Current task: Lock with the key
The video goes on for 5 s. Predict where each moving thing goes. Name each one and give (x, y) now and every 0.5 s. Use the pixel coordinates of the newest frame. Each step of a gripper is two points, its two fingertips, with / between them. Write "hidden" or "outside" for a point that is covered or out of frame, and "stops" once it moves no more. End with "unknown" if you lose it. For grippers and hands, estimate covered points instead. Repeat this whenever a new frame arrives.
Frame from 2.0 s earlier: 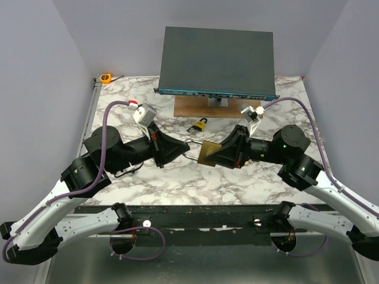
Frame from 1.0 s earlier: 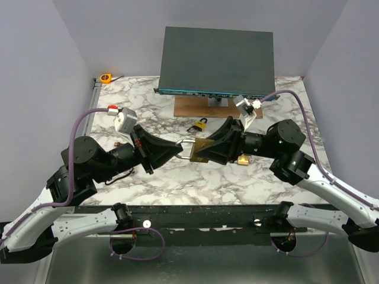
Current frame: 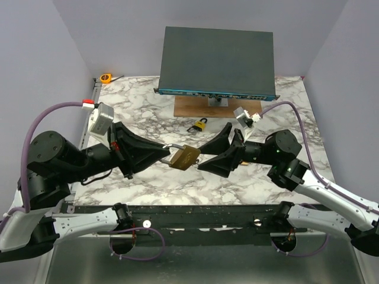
large brass padlock: (182, 157) (185, 158) (186, 159) (187, 159) (188, 158) (189, 158) (178, 145) (184, 155) (189, 166) (189, 170) (186, 173)
small silver key: (197, 163) (198, 164) (200, 164) (200, 166) (201, 166) (201, 166) (196, 166) (203, 168) (203, 173) (200, 176) (198, 176)
robot's left gripper: (171, 149)/(171, 149) (176, 150)/(176, 150) (177, 150)/(177, 150) (178, 150)/(178, 150) (181, 149)/(181, 149) (180, 146)/(180, 147) (173, 139)/(173, 139) (186, 139)/(187, 139) (187, 158)/(187, 158) (185, 160)/(185, 160) (174, 162)/(182, 157)
robot's right gripper: (198, 165)/(196, 151) (201, 163)/(198, 151) (199, 165)/(196, 154) (199, 163)/(197, 158) (197, 163)/(197, 161) (198, 166)/(196, 162) (197, 165)/(197, 165) (206, 164)/(206, 164) (205, 177)/(205, 177) (197, 175)/(203, 176) (196, 164)/(210, 165)

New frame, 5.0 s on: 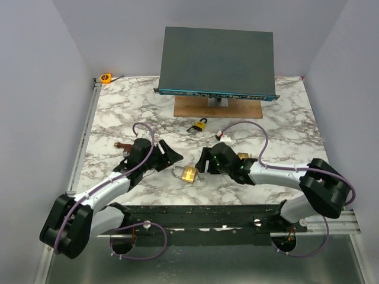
yellow padlock: (200, 125) (200, 125) hidden hidden hidden hidden (193, 143) (192, 146) (191, 148) (191, 148) (188, 140)
bunch of silver keys: (193, 131) hidden hidden hidden hidden hidden hidden hidden hidden hidden (200, 146)
robot's left gripper: (174, 162)/(182, 157) (164, 146)/(176, 142) (162, 149)/(173, 146) (163, 149)/(174, 147) (163, 149)/(174, 147) (164, 148)/(174, 144) (172, 143)/(180, 139) (176, 144)/(181, 141) (179, 147)/(182, 144) (183, 146)/(184, 145) (181, 135)/(182, 135)
robot's right gripper: (197, 165)/(210, 166) (196, 140)/(211, 142) (194, 128)/(210, 132) (192, 122)/(207, 127) (199, 125)/(205, 127) (201, 140)/(210, 140) (191, 148)/(197, 143) (191, 152)/(194, 144) (190, 154)/(193, 146) (190, 156)/(192, 147) (192, 160)/(195, 144)

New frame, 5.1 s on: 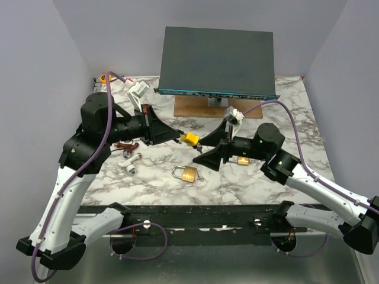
yellow padlock: (188, 138) (186, 132) (189, 127) (189, 126) (188, 128) (187, 131) (186, 137) (187, 146) (189, 155) (189, 159) (188, 159)
bunch of silver keys: (200, 146) (199, 140) (202, 133) hidden hidden hidden hidden hidden hidden hidden hidden
robot's left gripper: (180, 134)/(180, 134) (174, 132)/(174, 132) (177, 125)/(178, 125) (178, 123)/(179, 124) (176, 124)/(177, 125) (175, 128)/(175, 128) (174, 130)/(175, 130) (174, 136)/(175, 139) (172, 155)/(173, 162) (173, 161)/(173, 167) (168, 156)/(169, 165)
robot's right gripper: (193, 159)/(197, 143) (201, 145)/(202, 123) (188, 138)/(188, 115) (185, 137)/(184, 121) (183, 139)/(182, 129) (186, 141)/(184, 130) (186, 140)/(184, 132) (191, 148)/(189, 141) (194, 158)/(191, 151) (194, 161)/(191, 154) (193, 161)/(189, 155)

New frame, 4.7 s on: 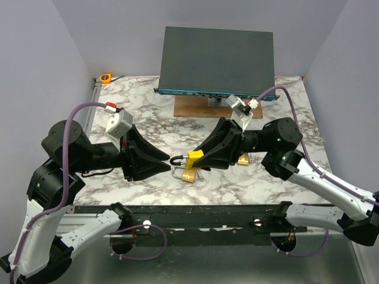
yellow padlock: (189, 160) (188, 159) (187, 158) (187, 158) (188, 156) (187, 152) (186, 151) (182, 159) (180, 166) stops
bunch of silver keys: hidden hidden hidden hidden hidden hidden hidden (197, 159) (195, 166) stops
robot's left gripper: (171, 158)/(172, 166) (170, 155)/(171, 164) (175, 157)/(176, 161) (180, 159)/(180, 159) (182, 157)/(182, 158) (184, 152)/(184, 153) (183, 150)/(183, 150) (172, 160)/(173, 161) (173, 167)/(173, 167) stops
robot's right gripper: (194, 162)/(191, 155) (193, 161)/(189, 154) (190, 158)/(187, 152) (191, 159)/(189, 152) (188, 158)/(187, 151) (184, 153)/(183, 147) (187, 163)/(187, 144) (198, 166)/(198, 150) (194, 168)/(193, 162) (194, 170)/(193, 167) (194, 171)/(193, 168)

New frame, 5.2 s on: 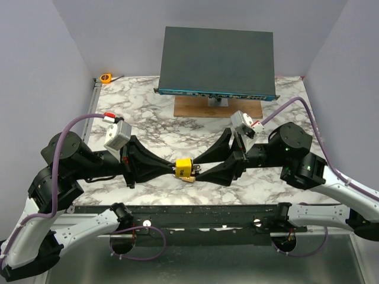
yellow padlock: (181, 167) (182, 167) (183, 167) (185, 167) (187, 166) (182, 156) (178, 147) (174, 140) (182, 140) (186, 150) (185, 157)
bunch of silver keys: (197, 169) (197, 169) (196, 167) (198, 167) (201, 166) (203, 159) (206, 153) (208, 136) (200, 141) (201, 156) (201, 156)
robot's left gripper: (175, 166)/(175, 167) (177, 166)/(177, 166) (177, 166)/(177, 166) (177, 166)/(177, 166) (180, 164)/(180, 165) (176, 165)/(176, 165) (172, 146)/(172, 146) (170, 140)/(170, 140) (179, 138)/(179, 138) (180, 149)/(187, 147) (168, 134)/(187, 131)
robot's right gripper: (196, 177)/(193, 162) (195, 172)/(194, 165) (195, 167)/(195, 166) (195, 165)/(195, 165) (200, 163)/(200, 163) (205, 163)/(205, 163) (206, 152)/(206, 152) (209, 135)/(209, 135) (200, 137)/(200, 137) (197, 149)/(201, 150) (198, 138)/(211, 140)

